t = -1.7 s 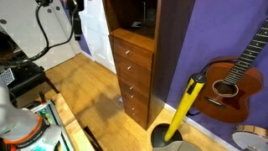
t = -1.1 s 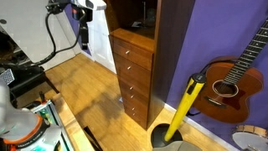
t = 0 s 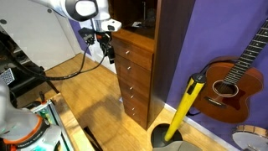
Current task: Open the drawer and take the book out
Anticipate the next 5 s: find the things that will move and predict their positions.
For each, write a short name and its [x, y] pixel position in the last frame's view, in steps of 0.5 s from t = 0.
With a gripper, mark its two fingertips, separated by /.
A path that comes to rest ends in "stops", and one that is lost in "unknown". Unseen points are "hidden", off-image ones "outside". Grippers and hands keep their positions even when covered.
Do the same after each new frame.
gripper: [112, 63]/[106, 57] [122, 67]/[113, 61] [123, 72]/[113, 67] [124, 71]/[114, 66] [127, 71]/[117, 66] [129, 71]/[120, 67] [130, 72]/[122, 68] [130, 71]/[127, 69] [130, 70]/[128, 69] [129, 70]/[128, 69] [127, 72]/[126, 71]

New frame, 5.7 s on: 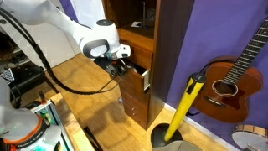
wooden drawer with metal knob: [129, 77] [126, 79] [125, 80] [125, 80] [125, 80] [125, 80] [125, 80] [125, 80] [123, 81] [122, 82] [120, 83]
black and gray fabric bag: [134, 69] [130, 71] [129, 71] [129, 71] [129, 71] [129, 71] [129, 71] [129, 71] [126, 73] [123, 75] [121, 76]
gripper: [121, 76]/[120, 75] [115, 82]/[112, 80] [106, 84]/[99, 78] [109, 75]/[100, 70] [119, 67]/[110, 62] [129, 66]/[120, 62] [129, 70]/[120, 65] [123, 75]/[114, 70] [118, 80]/[109, 73] [114, 82]/[105, 75] [112, 83]/[102, 76]

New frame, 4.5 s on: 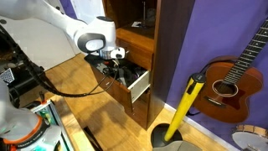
gripper: [114, 82]/[105, 75] [112, 83]/[102, 76] [112, 83]/[102, 76] [121, 82]/[111, 75] [128, 81]/[117, 74] [127, 75]/[116, 70] [123, 74]/[113, 69] [122, 71]/[113, 66] [118, 73]/[111, 67] [114, 78]/[106, 72] [108, 82]/[100, 75]

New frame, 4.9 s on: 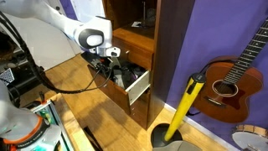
gripper: [109, 81]/[101, 75] [105, 83]/[97, 77] [110, 81]/[102, 75] [116, 77]/[108, 72] [118, 77]/[111, 72] [118, 78]/[111, 74] [117, 79]/[114, 78] [116, 78]/[116, 77] [119, 73]/[115, 72] [119, 71]/[111, 70] [120, 74]/[112, 72]

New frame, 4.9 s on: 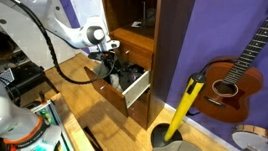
black and gray fabric bag: [119, 78] [119, 78] [119, 78] [119, 78] [119, 78] [118, 77] [118, 75] [117, 73] [116, 70] [115, 67] [114, 64]
gripper: [119, 74]/[112, 72] [121, 77]/[114, 74] [122, 79]/[115, 76] [122, 80]/[115, 77] [122, 79]/[118, 78] [121, 79]/[120, 78] [122, 77]/[122, 77] [119, 76]/[119, 76] [117, 71]/[117, 71] [112, 66]/[112, 66] [111, 63]/[111, 63]

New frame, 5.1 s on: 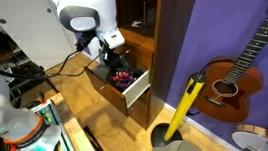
black and gray fabric bag: [114, 63] [115, 66] [116, 66] [117, 62] [119, 57] [123, 51] [121, 42] [119, 34] [126, 37] [132, 38] [133, 36]
gripper: [111, 62]/[111, 62] [108, 64]/[108, 64] [108, 63]/[108, 63] [104, 62]/[104, 62] [107, 55]/[107, 55] [110, 43]/[110, 43] [112, 35]/[112, 35] [111, 29]/[111, 29] [118, 30]/[118, 30] [123, 33]/[123, 33] [126, 33]/[127, 31]

